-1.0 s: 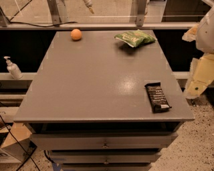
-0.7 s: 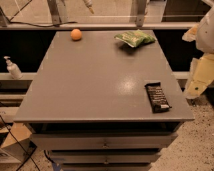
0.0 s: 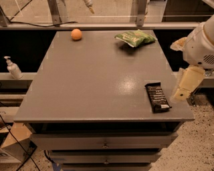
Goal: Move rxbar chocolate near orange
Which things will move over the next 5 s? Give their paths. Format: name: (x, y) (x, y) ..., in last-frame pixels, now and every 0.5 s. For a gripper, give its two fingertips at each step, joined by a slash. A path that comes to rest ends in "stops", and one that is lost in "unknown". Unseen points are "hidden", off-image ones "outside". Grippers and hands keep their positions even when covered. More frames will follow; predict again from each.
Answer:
black rxbar chocolate bar: (158, 98) (158, 98) (158, 98) (158, 98) (158, 98) (158, 97) (157, 97) (157, 98) (156, 99) (152, 73) (150, 58)
white robot gripper with yellow fingers: (174, 100)/(172, 47) (173, 101)/(172, 49) (168, 104)/(168, 54) (160, 109)/(162, 64) (155, 113)/(158, 71) (153, 115)/(156, 77) (151, 112)/(153, 81) (150, 107)/(152, 84) (148, 102)/(149, 85) (145, 77)/(145, 74) (143, 66)/(143, 62)

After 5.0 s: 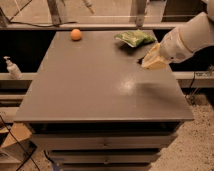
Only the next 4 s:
white robot gripper with yellow fingers: (143, 66)/(143, 62) (141, 65)/(141, 62) (138, 65)/(139, 55) (137, 66)/(141, 47) (139, 68)/(148, 44) (142, 70)/(154, 41) (143, 70)/(155, 42) (144, 71)/(154, 47) (143, 71)/(150, 50)

